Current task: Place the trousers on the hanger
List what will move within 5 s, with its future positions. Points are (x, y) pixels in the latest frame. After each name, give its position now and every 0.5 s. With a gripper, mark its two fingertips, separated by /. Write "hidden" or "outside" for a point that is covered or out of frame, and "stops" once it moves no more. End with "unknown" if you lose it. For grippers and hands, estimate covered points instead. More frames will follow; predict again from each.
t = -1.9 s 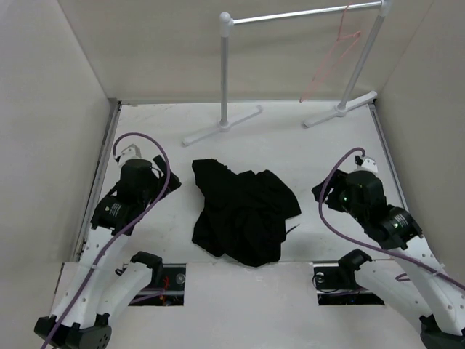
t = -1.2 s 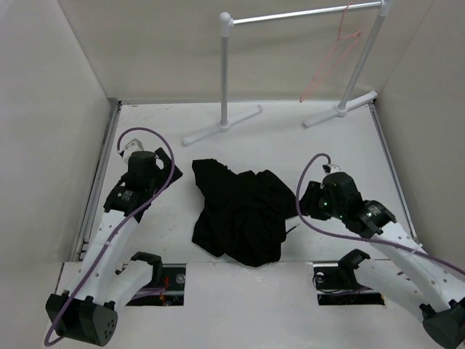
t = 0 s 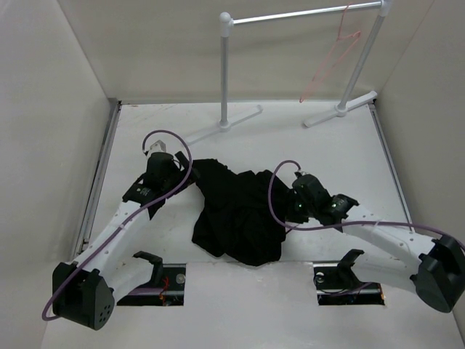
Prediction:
black trousers: (243, 212) (263, 204) (278, 196) (266, 183) (241, 156) (247, 171) (242, 188) (238, 198) (232, 199) (232, 200) (218, 205)
robot's left gripper: (181, 184)/(198, 173) (183, 175)/(201, 164) (221, 182)/(239, 175) (204, 144)/(206, 143) (107, 100)/(109, 97) (152, 127)/(154, 125) (111, 163)/(123, 151) (170, 137)/(189, 130) (239, 136)/(259, 134) (224, 137)/(227, 136) (140, 181)/(160, 165)
robot's right gripper: (279, 217)/(279, 217) (333, 156)/(333, 156) (332, 180)/(332, 180) (333, 172)/(333, 172) (357, 137)/(357, 137) (344, 153)/(344, 153) (342, 197)/(342, 197) (345, 208)/(345, 208) (336, 209)/(336, 209) stops

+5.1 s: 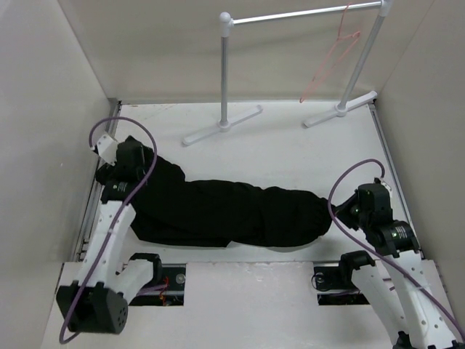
black trousers: (212, 207) (212, 206) (212, 205) (222, 198) (231, 199) (231, 200) (231, 194) (227, 164) (225, 174) (230, 152) (240, 172)
robot's left gripper: (130, 171)/(146, 153) (130, 140)/(141, 127) (137, 145)/(140, 142) (112, 123)/(113, 122) (116, 130)/(124, 119) (141, 150)/(149, 141) (145, 150)/(146, 149) (100, 81)/(101, 80) (63, 90)/(64, 89) (89, 75)/(89, 73) (94, 180)/(94, 177)
robot's right gripper: (333, 210)/(333, 210) (328, 206)/(328, 206) (334, 200)/(334, 200) (348, 169)/(348, 169) (344, 185)/(344, 185) (337, 195)/(337, 195) (336, 189)/(336, 189) (357, 123)/(357, 123) (361, 183)/(361, 183) (351, 133)/(351, 133) (352, 201)/(352, 201)

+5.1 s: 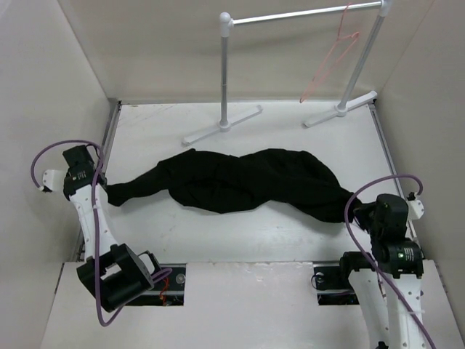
black trousers: (243, 182) (240, 188) (239, 188) (239, 189) (239, 189) (238, 188) (229, 179) (238, 208) (231, 210) (226, 211) (225, 211)
robot's left gripper: (98, 192)/(99, 189) (93, 129)/(94, 127) (129, 210)/(135, 193) (145, 233)/(145, 212) (141, 227)/(139, 213) (135, 209)/(135, 207) (58, 128)/(58, 126) (92, 200)/(89, 185) (163, 139)/(177, 129) (186, 156)/(193, 155) (187, 164)/(193, 163)
robot's right gripper: (359, 205)/(359, 205) (356, 186)/(356, 186) (356, 177)/(356, 177) (343, 190)/(343, 190) (337, 191)/(337, 191) (339, 185)/(339, 185) (375, 172)/(375, 172) (360, 221)/(360, 221) (353, 219)/(353, 219) (351, 214)/(351, 214) (345, 209)/(345, 209)

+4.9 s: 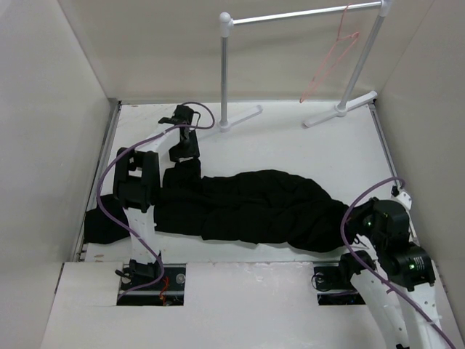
black trousers: (225, 211) (213, 198) (198, 182) (204, 188) (204, 188) (204, 188) (208, 186) (225, 177) (233, 171) stops
robot's left gripper: (181, 162)/(194, 160) (151, 144)/(152, 144) (105, 113)/(105, 112) (119, 115)/(120, 114) (121, 124)/(122, 123) (122, 124)/(123, 122) (123, 126)/(124, 125) (123, 125)/(123, 124) (127, 120)/(128, 118) (135, 143)/(145, 126) (137, 222)/(145, 205)
robot's right gripper: (346, 209)/(346, 209) (338, 200)/(338, 200) (333, 205)/(335, 206) (332, 184)/(335, 186) (324, 181)/(332, 188) (320, 188)/(322, 189) (337, 161)/(337, 161) (364, 139)/(364, 139) (368, 129)/(368, 130) (349, 144)/(349, 144) (350, 173)/(357, 186)

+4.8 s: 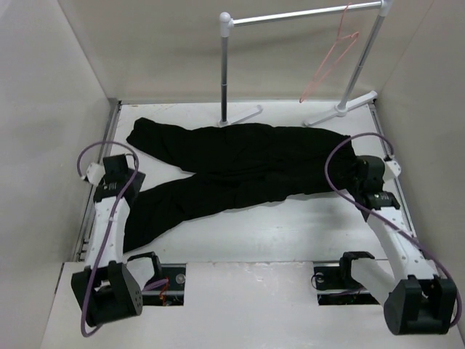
black trousers: (233, 170) (233, 170) (234, 172) (238, 179) (238, 181) (239, 182) (239, 182) (239, 187) stops
robot's left gripper: (132, 197)/(140, 180) (141, 227)/(144, 221) (131, 214)/(131, 212) (117, 202)/(120, 195) (130, 195)/(133, 191) (109, 178)/(112, 173) (156, 182)/(161, 177) (148, 223)/(151, 216) (126, 217)/(135, 202) (129, 232)/(135, 220) (122, 190)/(131, 176)
robot's right gripper: (343, 172)/(351, 182) (350, 171)/(357, 184) (352, 186)/(352, 186) (368, 206)/(368, 206) (361, 210)/(361, 210) (369, 217)/(369, 219) (354, 185)/(359, 192) (304, 209)/(304, 209) (318, 203)/(322, 209) (323, 206)/(325, 208) (322, 205)/(330, 213)

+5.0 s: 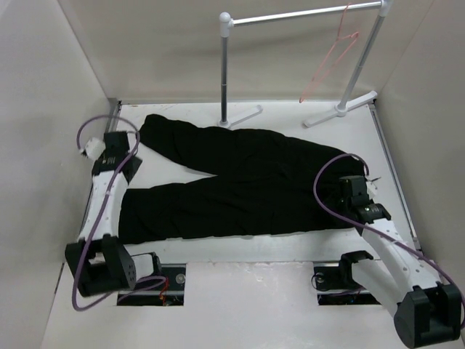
black trousers: (238, 188) (238, 188) (235, 190) (232, 191) (232, 191) (225, 191) (223, 192) (223, 192) (223, 192) (225, 192) (236, 189)
robot's left gripper: (124, 181)/(133, 168) (146, 152)/(152, 142) (135, 163)/(136, 162) (117, 161)/(124, 147) (131, 146)/(134, 142) (114, 139)/(115, 138) (111, 126)/(114, 121) (138, 139)/(149, 126) (231, 182)/(246, 178) (209, 192)/(224, 187) (159, 200)/(172, 187)
robot's right gripper: (323, 204)/(330, 212) (321, 198)/(329, 205) (326, 198)/(335, 208) (325, 195)/(336, 206) (326, 190)/(331, 197) (320, 191)/(332, 203) (321, 185)/(334, 198) (350, 148)/(357, 157) (341, 148)/(348, 156) (343, 153)/(343, 153) (353, 141)/(360, 157)

